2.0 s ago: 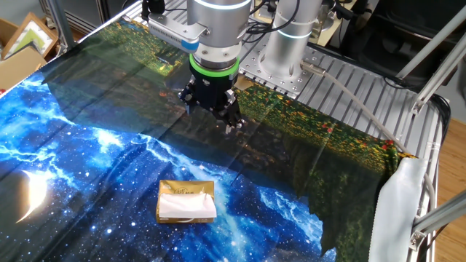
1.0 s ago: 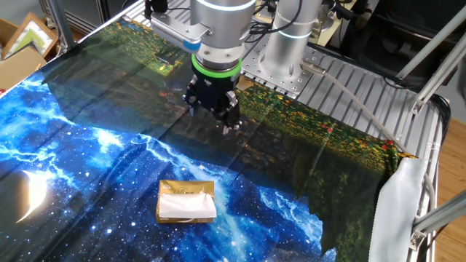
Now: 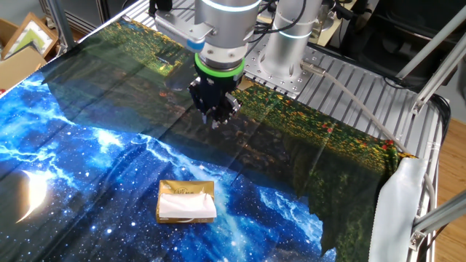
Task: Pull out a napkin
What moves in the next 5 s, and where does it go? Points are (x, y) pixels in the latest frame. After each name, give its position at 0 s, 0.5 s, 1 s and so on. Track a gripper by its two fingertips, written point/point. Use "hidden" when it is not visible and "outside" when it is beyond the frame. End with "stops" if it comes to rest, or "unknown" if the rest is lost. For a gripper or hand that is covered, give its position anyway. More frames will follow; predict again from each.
black two-finger gripper: (205, 123)/(213, 128) (205, 123)/(213, 128) (211, 114)/(216, 116) stops

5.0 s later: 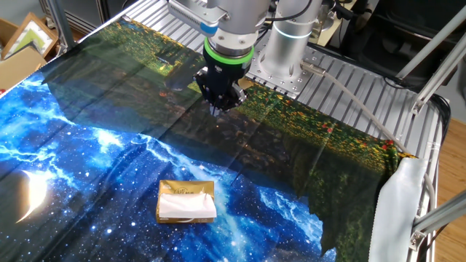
black two-finger gripper: (211, 114)/(216, 116) (211, 114)/(216, 116) (211, 114)/(216, 116) (190, 164)/(194, 167) (178, 180)/(183, 183) (178, 180)/(183, 183) (178, 180)/(183, 183) (179, 180)/(183, 184) (179, 180)/(184, 184) (181, 182)/(185, 186) (183, 186)/(188, 189)

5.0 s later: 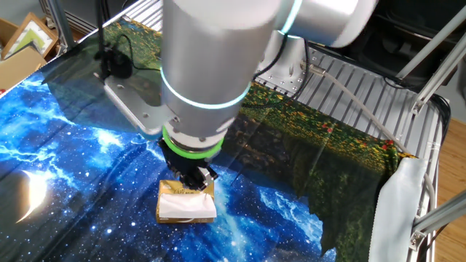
black two-finger gripper: (183, 186)/(188, 189) (183, 186)/(188, 189) (183, 186)/(188, 189) (178, 203)/(194, 223) (178, 205)/(195, 225) (179, 205)/(195, 223) (179, 205)/(195, 223) (180, 206)/(194, 223) (183, 213)/(189, 219) (180, 206)/(196, 227) (181, 207)/(196, 227)

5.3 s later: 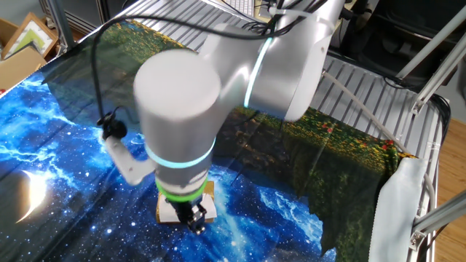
gold napkin pack: (186, 202) (186, 202) (186, 202) (186, 202) (186, 203) (186, 204) (183, 206) (180, 215) stops
black two-finger gripper: (182, 208)/(195, 226) (183, 213)/(194, 228) (183, 213)/(194, 228) (183, 213)/(194, 228) (184, 221)/(192, 231) (185, 224)/(190, 230) (184, 224)/(188, 229) (183, 219)/(187, 223) (186, 219)/(189, 224) (186, 210)/(189, 214) (186, 201)/(190, 205)

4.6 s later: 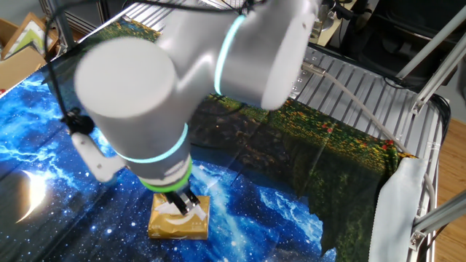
white napkin: (181, 210) (181, 205) (182, 200) (183, 198) (183, 198) (184, 196) (184, 196) (184, 196) (185, 181) (185, 178) (189, 152)
black two-finger gripper: (186, 207)/(189, 212) (186, 199)/(190, 204) (189, 190)/(192, 195) (190, 188)/(194, 192) (189, 188)/(193, 193) (190, 183)/(194, 187) (190, 182)/(194, 186) (190, 182)/(194, 186) (188, 163)/(192, 166) (188, 159)/(192, 162) (184, 138)/(189, 141)

